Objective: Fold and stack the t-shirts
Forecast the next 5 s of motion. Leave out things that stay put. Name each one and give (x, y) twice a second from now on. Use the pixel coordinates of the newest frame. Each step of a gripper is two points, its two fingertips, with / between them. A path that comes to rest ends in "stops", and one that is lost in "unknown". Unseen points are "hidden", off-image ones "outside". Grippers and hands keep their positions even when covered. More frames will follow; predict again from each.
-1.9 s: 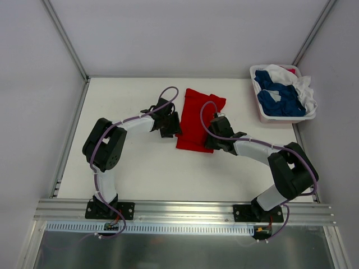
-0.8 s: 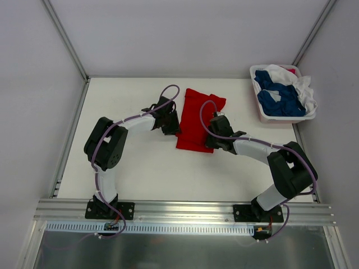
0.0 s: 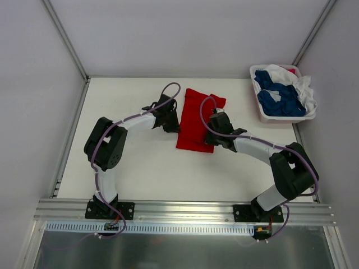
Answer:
robot's left gripper: (179, 131)/(181, 131) (183, 121)/(184, 120) (183, 116)/(184, 116) (182, 113)/(184, 113) (181, 110)/(182, 110) (179, 114)/(182, 113) (174, 122)/(179, 120) (175, 126)/(180, 125) (179, 141)/(184, 140) stops
robot's right gripper: (205, 140)/(205, 140) (207, 134)/(207, 134) (216, 126)/(216, 126) (216, 121)/(216, 121) (214, 116)/(214, 116) (211, 111)/(218, 113) (215, 116)/(223, 118) (222, 121)/(231, 124) (217, 139)/(226, 140) (215, 144)/(224, 146) (214, 145)/(218, 146)

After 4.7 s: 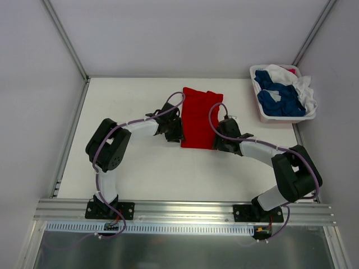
red t-shirt: (200, 118) (199, 120) (198, 122) (196, 127) (197, 126) (197, 123) (197, 121) (197, 115) (197, 109) (197, 105) (197, 104)
robot's left gripper: (180, 141)/(185, 140) (181, 141)/(183, 141) (182, 146)/(182, 145) (182, 145)/(182, 145) (183, 136)/(183, 136) (184, 126)/(184, 126) (178, 118)/(179, 117) (178, 107)/(179, 107) (179, 99)/(179, 99) (174, 88)/(184, 85) (160, 98)/(174, 92)
robot's right gripper: (214, 145)/(222, 147) (214, 145)/(215, 145) (213, 146)/(213, 146) (214, 143)/(214, 143) (217, 138)/(217, 138) (215, 129)/(215, 129) (218, 118)/(218, 118) (217, 107)/(217, 107) (217, 101)/(217, 101) (215, 93)/(219, 94) (213, 106)/(224, 107)

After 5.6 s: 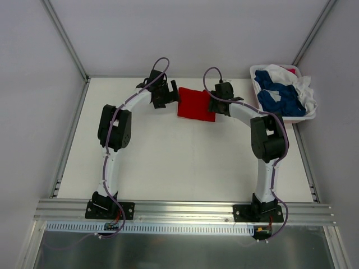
red t-shirt: (197, 104) (197, 105) (197, 105) (197, 105) (191, 106) (171, 105) (143, 102) (123, 100) (107, 99) (105, 97) (103, 95)
robot's left gripper: (166, 106)/(180, 101) (169, 104)/(184, 99) (176, 104)/(189, 99) (181, 104)/(185, 102) (179, 105)/(179, 105) (157, 105)/(157, 105) (126, 101)/(127, 101) (107, 100)/(108, 100) (90, 99)/(91, 99) (89, 91)/(89, 91) (85, 93)/(89, 93)
robot's right gripper: (211, 109)/(222, 111) (212, 110)/(223, 112) (216, 101)/(228, 103) (215, 99)/(227, 101) (215, 101)/(226, 103) (215, 105)/(226, 107) (221, 106)/(232, 108) (221, 113)/(231, 116) (221, 115)/(231, 117) stops

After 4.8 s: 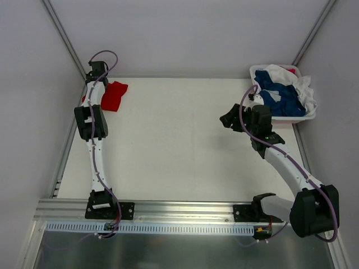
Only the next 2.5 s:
robot's left gripper: (90, 92)/(90, 92) (76, 92)/(93, 92) (75, 92)/(92, 92) (81, 75)/(100, 74) (117, 99)/(136, 96) (141, 117)/(160, 114)
robot's right gripper: (221, 117)/(231, 120) (220, 118)/(230, 120) (218, 120)/(227, 123) (215, 123)/(224, 126) (214, 126)/(224, 128) (217, 128)/(228, 130)

